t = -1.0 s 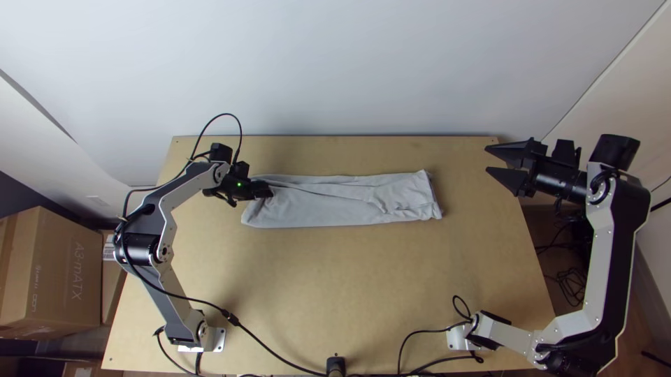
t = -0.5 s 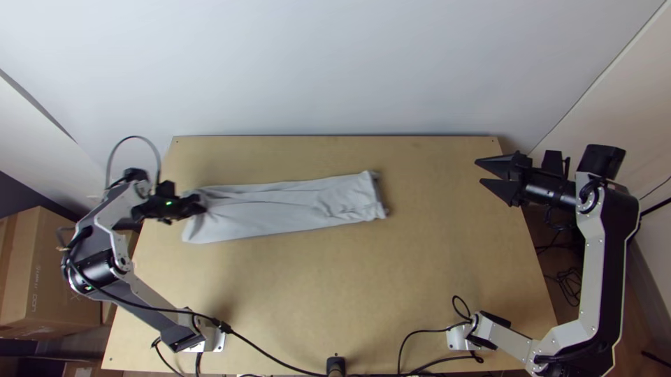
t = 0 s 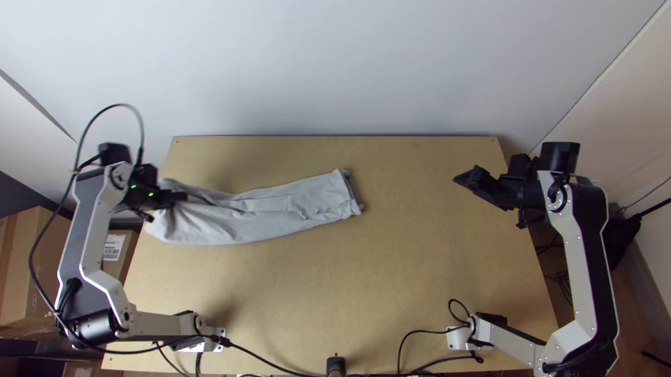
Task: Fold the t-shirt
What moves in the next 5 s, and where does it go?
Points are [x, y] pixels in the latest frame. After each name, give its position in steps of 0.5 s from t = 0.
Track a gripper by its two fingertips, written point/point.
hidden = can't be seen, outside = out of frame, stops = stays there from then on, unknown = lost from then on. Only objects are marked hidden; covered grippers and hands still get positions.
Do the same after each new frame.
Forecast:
light gray t-shirt: [257, 212] [279, 206] [298, 205] [315, 201] [324, 197] stops
robot's left gripper: [159, 205]/[190, 203] [214, 177]/[245, 187] [280, 176]/[306, 189] [316, 181]/[341, 194] [351, 167]/[378, 181] [243, 118]/[280, 124] [184, 115]/[226, 115] [170, 114]/[212, 112] [161, 113]/[204, 111] [147, 116]/[190, 112] [137, 117]/[181, 114]
robot's right gripper: [453, 176]/[474, 190] [459, 193]/[484, 206] [455, 210]/[481, 223] [451, 229]/[476, 242] [435, 229]/[460, 238] [379, 177]/[403, 182] [339, 180]/[363, 182] [335, 182]/[358, 184] [328, 185]/[351, 186] [315, 175]/[339, 175] [340, 164]/[364, 166]

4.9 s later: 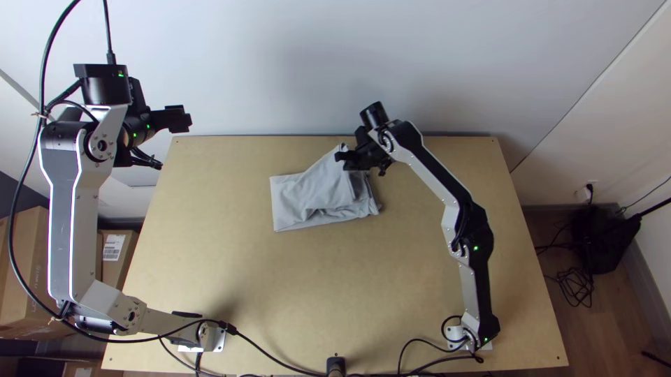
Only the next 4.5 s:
light gray t-shirt: [325, 193] [330, 195] [330, 195] [333, 195] [363, 192] [456, 179] [475, 176] stops
robot's left gripper: [137, 118]/[181, 114] [137, 114]/[181, 111] [136, 114]/[180, 111] [129, 117]/[173, 115] [114, 115]/[160, 111] [119, 110]/[164, 107] [122, 109]/[167, 107] [118, 106]/[163, 100] [122, 176]/[166, 173] [175, 226]/[209, 225]
robot's right gripper: [332, 166]/[356, 168] [371, 172]/[394, 177] [376, 163]/[392, 174] [349, 189]/[366, 196] [383, 187]/[398, 196] [484, 179]/[495, 197] [502, 173]/[521, 189] [568, 105]/[613, 111] [625, 161]/outside [525, 215]/[565, 223]

